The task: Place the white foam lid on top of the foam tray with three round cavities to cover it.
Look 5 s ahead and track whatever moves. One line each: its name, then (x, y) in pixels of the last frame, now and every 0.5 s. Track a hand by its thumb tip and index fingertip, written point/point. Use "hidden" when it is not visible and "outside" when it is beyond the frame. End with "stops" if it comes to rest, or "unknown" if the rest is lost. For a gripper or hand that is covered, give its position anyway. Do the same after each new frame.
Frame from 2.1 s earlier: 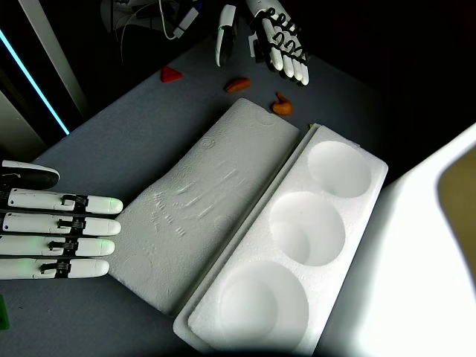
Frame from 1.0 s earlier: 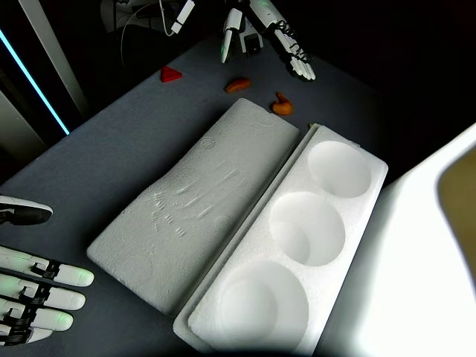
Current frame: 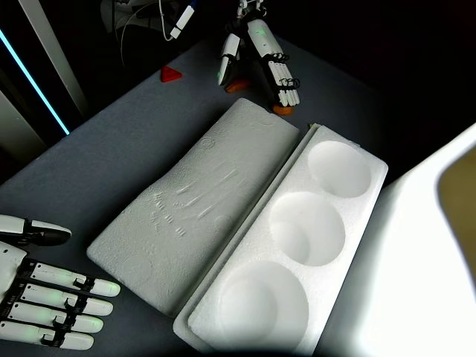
white foam lid: (199, 205) (199, 205) (200, 204) (200, 203) (194, 196) (194, 184) (210, 181) (199, 168) (199, 170) (242, 193) (287, 210)
foam tray with three round cavities: (290, 245) (290, 245) (290, 245) (290, 245) (290, 245) (293, 246) (305, 251) (292, 245) stops
left robot hand: (71, 234)/(120, 289) (84, 238)/(130, 296) (94, 239)/(138, 300) (97, 237)/(140, 298) (86, 228)/(128, 292) (70, 214)/(116, 290) (77, 216)/(136, 306) (65, 196)/(124, 280) (58, 195)/(109, 286) (97, 230)/(158, 331) (149, 262)/(206, 356)
right robot hand: (219, 85)/(285, 106) (220, 89)/(286, 109) (221, 93)/(286, 113) (222, 96)/(283, 115) (218, 85)/(279, 101) (222, 59)/(295, 69) (246, 54)/(331, 56) (232, 47)/(317, 49) (235, 39)/(324, 36) (265, 59)/(359, 51) (293, 84)/(390, 72)

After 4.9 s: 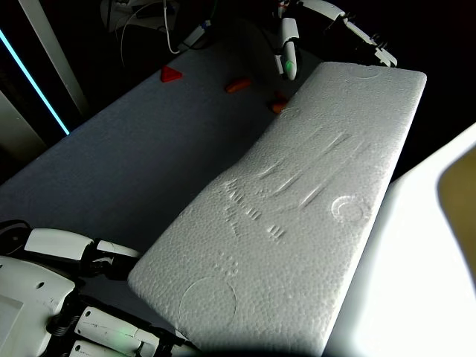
white foam lid: (286, 208) (290, 222) (296, 231) (295, 230) (294, 230) (291, 228) (287, 224) (291, 227) (296, 231) stops
left robot hand: (147, 258)/(205, 356) (161, 280)/(210, 356) (176, 292)/(222, 356) (176, 290)/(222, 356) (176, 288)/(222, 356) (169, 289)/(217, 356) (159, 292)/(208, 356) (162, 297)/(209, 356) (166, 305)/(210, 356) (170, 298)/(215, 356) (161, 300)/(208, 356)
right robot hand: (292, 80)/(390, 66) (297, 100)/(389, 95) (297, 109)/(388, 106) (293, 109)/(380, 105) (289, 109)/(372, 105) (287, 107)/(369, 102) (288, 104)/(370, 98) (289, 106)/(370, 101) (290, 107)/(369, 101) (289, 110)/(365, 104) (289, 110)/(368, 101)

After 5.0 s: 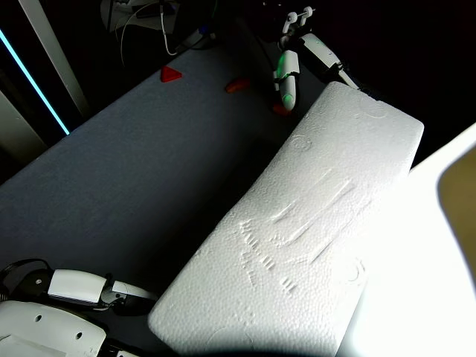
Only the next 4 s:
left robot hand: (161, 300)/(208, 356) (164, 298)/(213, 356) (159, 302)/(206, 356) (150, 307)/(197, 356) (127, 303)/(173, 356) (93, 264)/(151, 322) (80, 227)/(143, 274) (73, 193)/(137, 224) (69, 173)/(133, 195)
right robot hand: (289, 110)/(368, 101) (292, 113)/(367, 105) (289, 116)/(361, 106) (290, 116)/(358, 107) (282, 105)/(349, 96) (264, 83)/(336, 89) (236, 73)/(304, 91) (206, 68)/(268, 96) (188, 64)/(246, 98)

